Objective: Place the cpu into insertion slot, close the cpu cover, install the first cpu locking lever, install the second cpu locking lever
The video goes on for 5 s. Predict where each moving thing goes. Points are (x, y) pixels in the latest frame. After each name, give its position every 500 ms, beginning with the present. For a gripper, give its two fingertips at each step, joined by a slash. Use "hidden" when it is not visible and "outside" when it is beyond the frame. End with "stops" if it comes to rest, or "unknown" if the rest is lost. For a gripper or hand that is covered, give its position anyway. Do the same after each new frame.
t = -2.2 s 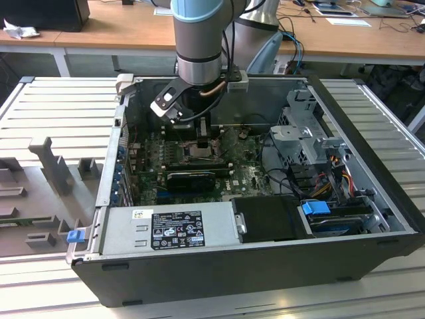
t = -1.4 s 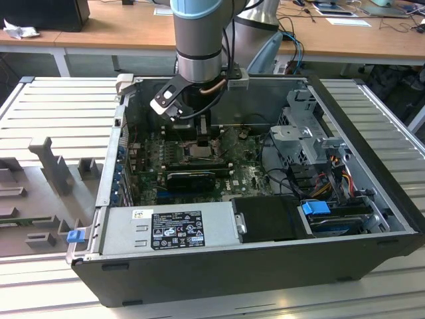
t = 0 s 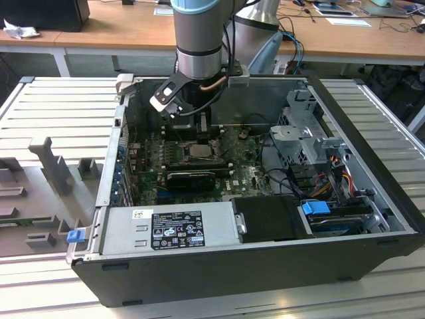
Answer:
gripper: (203, 144)/(203, 144) (203, 143)/(203, 143) (203, 143)/(203, 143) (203, 142)/(203, 142) (203, 140)/(203, 140) (204, 138)/(204, 138) (208, 134)/(208, 134) (216, 134)/(216, 134) (218, 134)/(218, 134) (222, 134)/(222, 134) (224, 134)/(224, 133)

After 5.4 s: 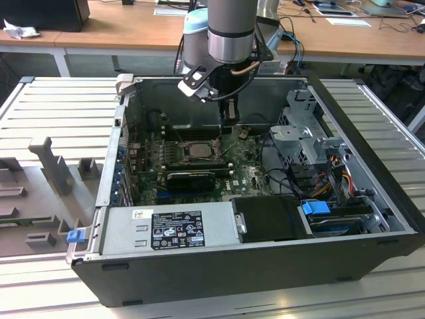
gripper: (226, 134)/(226, 133) (231, 134)/(231, 133) (234, 133)/(234, 133) (236, 133)/(236, 133) (240, 133)/(240, 133) (242, 134)/(242, 134) (243, 137)/(243, 137) (242, 138)/(242, 137) (241, 138)/(241, 137) stops

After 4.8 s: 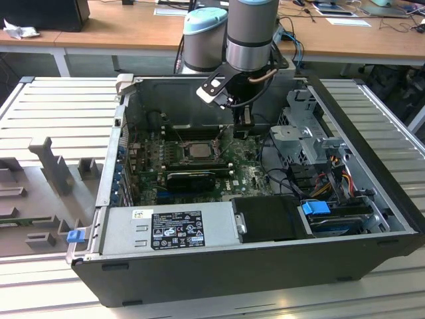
metal cpu cover: (223, 140) (221, 139) (220, 138) (218, 138) (216, 137) (214, 138) (210, 142) (205, 146) (201, 150) stops
gripper: (238, 138)/(238, 138) (237, 138)/(237, 138) (234, 138)/(234, 138) (232, 138)/(232, 138) (229, 138)/(229, 138) (226, 138)/(226, 138) (224, 138)/(224, 138) (222, 138)/(222, 138) (221, 138)/(221, 138) (218, 139)/(218, 139) (213, 143)/(213, 143)

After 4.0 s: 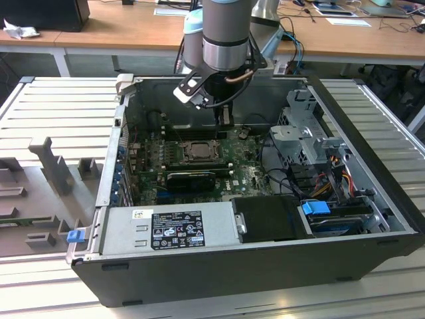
gripper: (221, 138)/(221, 138) (218, 139)/(218, 139) (213, 143)/(213, 143) (205, 145)/(205, 145) (202, 145)/(202, 145) (201, 145)/(201, 145) (201, 144)/(201, 144) stops

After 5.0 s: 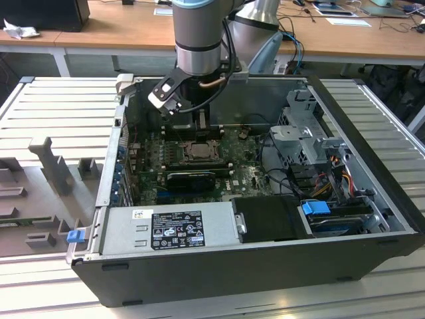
gripper: (201, 141)/(201, 141) (201, 139)/(201, 139) (202, 136)/(202, 136) (202, 134)/(202, 134) stops

